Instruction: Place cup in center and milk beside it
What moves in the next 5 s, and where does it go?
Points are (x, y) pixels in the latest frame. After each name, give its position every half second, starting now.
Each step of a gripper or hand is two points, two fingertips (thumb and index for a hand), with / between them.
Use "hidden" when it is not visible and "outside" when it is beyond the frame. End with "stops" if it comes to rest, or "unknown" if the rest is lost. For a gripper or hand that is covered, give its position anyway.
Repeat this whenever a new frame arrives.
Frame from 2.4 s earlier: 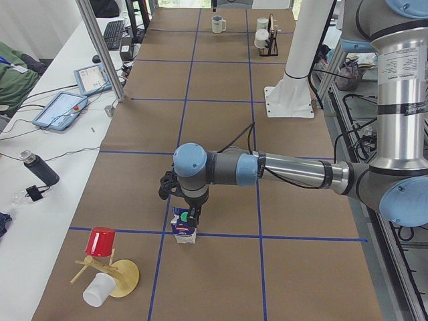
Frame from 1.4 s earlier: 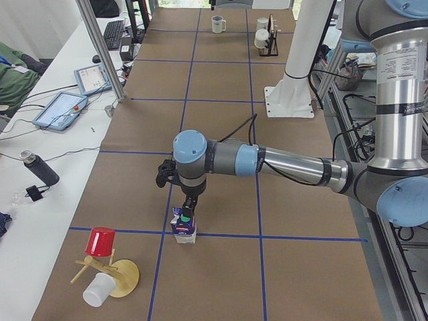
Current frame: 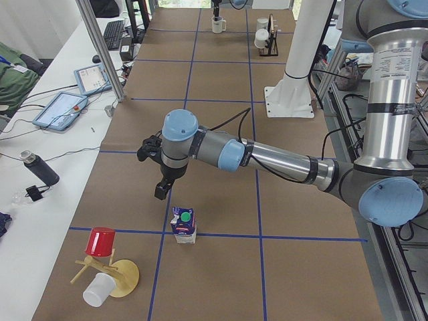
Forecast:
white mug: (218, 25) (218, 24) (218, 24) (217, 23) (209, 32) (199, 41) (204, 57) (212, 77) (217, 93) stops
robot's left gripper: (163, 197)/(177, 178) (163, 197)/(177, 177) (162, 196)/(176, 176) (162, 196)/(176, 176) (163, 197)/(177, 178) (165, 199)/(179, 180) (166, 201)/(179, 181) (167, 203)/(180, 183) stops
robot's right gripper: (216, 23)/(215, 17) (220, 25)/(219, 19) (221, 28)/(220, 25) (218, 27)/(218, 27) (208, 27)/(208, 27) (200, 43)/(200, 42) (211, 71)/(211, 71) (216, 93)/(216, 92) (217, 97)/(217, 96) (216, 99)/(216, 98) (212, 96)/(212, 88)

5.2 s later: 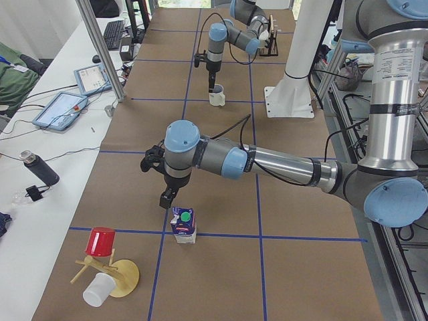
blue and white milk carton: (184, 225) (184, 225) (184, 225) (184, 225) (184, 225) (184, 225) (184, 225) (184, 225) (185, 225) (185, 225) (185, 199)
robot's left gripper: (168, 205)/(181, 185) (166, 198)/(179, 178) (167, 200)/(181, 180) (167, 213)/(181, 192) (168, 232)/(180, 208) (170, 231)/(178, 207) (181, 229)/(187, 206) (180, 232)/(186, 209) (174, 230)/(180, 210) (178, 227)/(182, 213) (177, 217)/(181, 204)
robot's right gripper: (208, 88)/(208, 79) (191, 50)/(191, 42) (195, 19)/(193, 12) (217, 4)/outside (228, 4)/outside stops

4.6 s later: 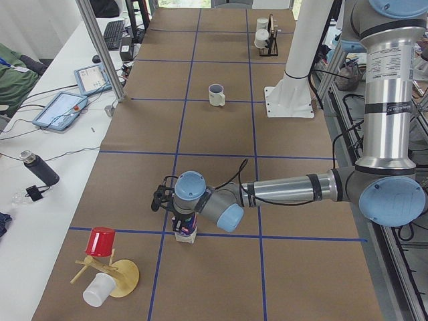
blue and white milk carton: (185, 225) (185, 192) (184, 160) (187, 129) (200, 106) (208, 99) (210, 97) stops
robot's left gripper: (178, 227)/(182, 214) (176, 212)/(180, 199) (176, 172)/(178, 160) (181, 123)/(182, 114) (200, 99)/(200, 92) (207, 94)/(206, 88) (207, 95)/(207, 89) (208, 95)/(208, 89) (209, 96)/(209, 90) (207, 95)/(207, 84) (195, 94)/(198, 82)

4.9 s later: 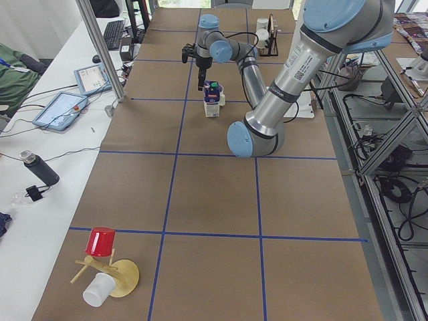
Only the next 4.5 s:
person's hand: outside outside outside outside outside (7, 70)/(11, 76) (9, 72)/(13, 78) (12, 74)/(17, 79) stops
robot's left gripper: (200, 92)/(201, 80) (179, 115)/(186, 103) (166, 180)/(174, 161) (184, 231)/(192, 208) (191, 239)/(198, 214) (191, 238)/(198, 213) (191, 239)/(198, 214) (191, 240)/(198, 215) (192, 241)/(198, 216) (194, 242)/(200, 217)
robot's right gripper: (227, 5)/outside (227, 5)/outside (227, 5)/outside (226, 5)/outside (226, 5)/outside (226, 5)/outside (225, 6)/outside (223, 9)/(221, 3) (222, 10)/(219, 4) (220, 8)/(217, 2)

